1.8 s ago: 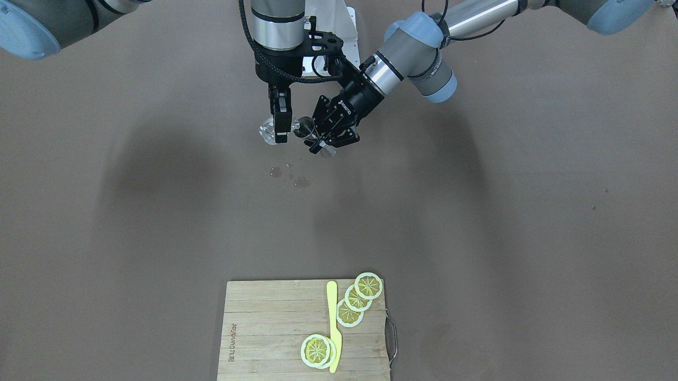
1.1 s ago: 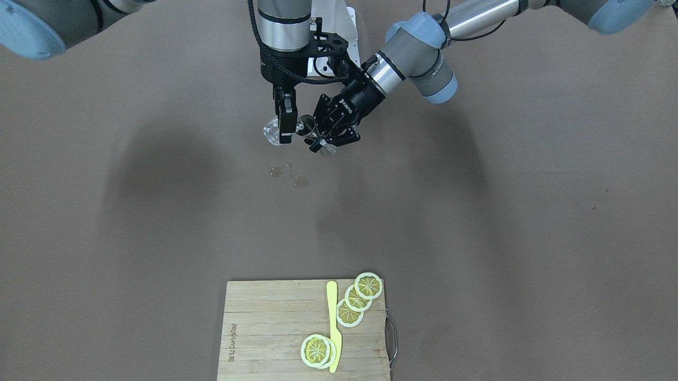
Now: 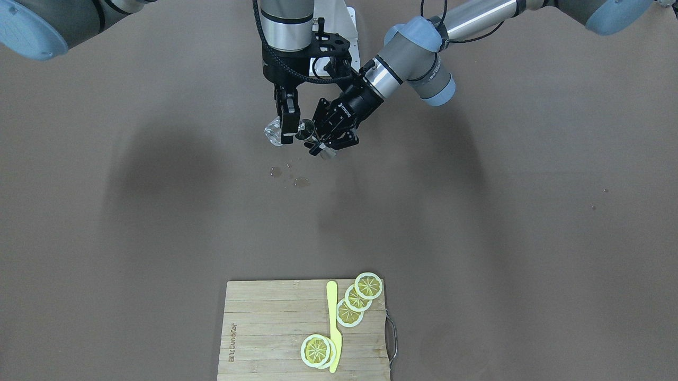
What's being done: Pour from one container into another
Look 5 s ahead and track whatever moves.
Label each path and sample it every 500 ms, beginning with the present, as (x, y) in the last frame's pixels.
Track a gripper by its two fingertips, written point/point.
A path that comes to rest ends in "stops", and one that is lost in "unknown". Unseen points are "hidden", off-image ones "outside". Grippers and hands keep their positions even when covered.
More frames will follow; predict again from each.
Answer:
clear glass measuring cup: (281, 131) (284, 128) (288, 126) (291, 123) (264, 128) (236, 133) (182, 148) (119, 166) (74, 186) (37, 204) (22, 209)
steel jigger: (316, 140) (316, 140) (316, 141) (317, 142) (318, 145) (320, 147) (343, 163) (374, 182) (410, 186) (446, 185) (468, 174)
robot's left gripper: (311, 154)/(307, 147) (312, 155)/(308, 149) (312, 155)/(308, 149) (312, 155)/(308, 149) (313, 156)/(309, 150) (315, 160)/(311, 154) (331, 176)/(326, 170) (368, 197)/(362, 191) (412, 210)/(405, 204) (443, 200)/(435, 194) (461, 194)/(453, 188)
robot's right gripper: (283, 127)/(287, 143) (285, 124)/(289, 140) (290, 120)/(294, 136) (294, 117)/(297, 132) (277, 114)/(279, 131) (245, 129)/(243, 148) (189, 140)/(184, 161) (135, 160)/(127, 182) (86, 184)/(76, 208) (54, 196)/(45, 219) (40, 201)/(31, 223)

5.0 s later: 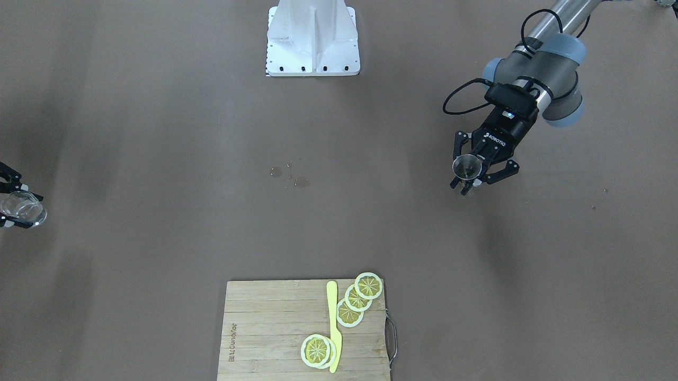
clear glass measuring cup: (22, 208) (16, 209) (10, 209) (29, 210) (56, 210) (74, 206) (88, 201) (96, 194) (104, 188) stops
steel jigger: (468, 175) (459, 172) (450, 170) (461, 155) (477, 138) (478, 141) (476, 147) (470, 151) (464, 154) (465, 162) (469, 171)
robot's left gripper: (462, 194)/(453, 188) (460, 201)/(450, 196) (447, 189)/(438, 185) (466, 175)/(456, 172) (475, 153)/(466, 150) (480, 154)/(471, 151) (474, 161)/(465, 159) (470, 162)/(461, 159) (463, 168)/(454, 165) (459, 179)/(450, 177) (469, 190)/(460, 188)
robot's right gripper: (41, 201)/(32, 223) (33, 203)/(21, 225) (26, 203)/(10, 224) (43, 211)/(25, 231) (73, 208)/(55, 227) (96, 204)/(79, 222) (107, 199)/(91, 217) (116, 191)/(102, 209) (120, 184)/(109, 201) stops

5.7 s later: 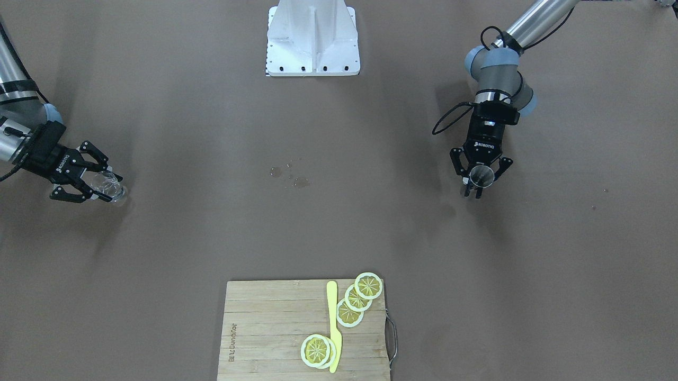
steel jigger: (475, 183) (468, 189) (462, 195) stops
robot's left gripper: (479, 199)/(470, 197) (475, 204)/(466, 202) (464, 209)/(455, 206) stops
robot's right gripper: (121, 182)/(111, 199) (121, 182)/(112, 200) (122, 183)/(112, 200) (122, 183)/(112, 200) (122, 182)/(112, 201) (122, 172)/(103, 205) (116, 168)/(97, 202) (78, 170)/(51, 207) (13, 188)/outside outside outside

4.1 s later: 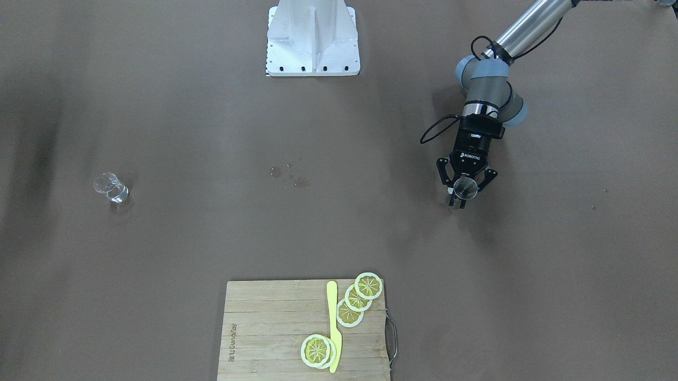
robot's left gripper: (461, 208)/(452, 206) (461, 208)/(452, 206) (461, 208)/(451, 206) (463, 208)/(450, 205) (467, 209)/(446, 204) (476, 206)/(438, 196) (477, 200)/(439, 189) (480, 185)/(442, 173) (490, 161)/(450, 149) (497, 150)/(453, 142) (483, 163)/(437, 153)

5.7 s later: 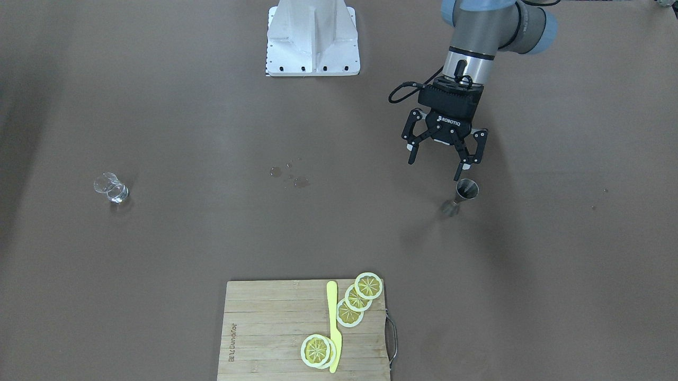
robot's left gripper: (457, 179)/(415, 164) (498, 180)/(456, 161) (574, 157)/(535, 145) (649, 147)/(621, 148) outside/(670, 151) outside outside outside stops

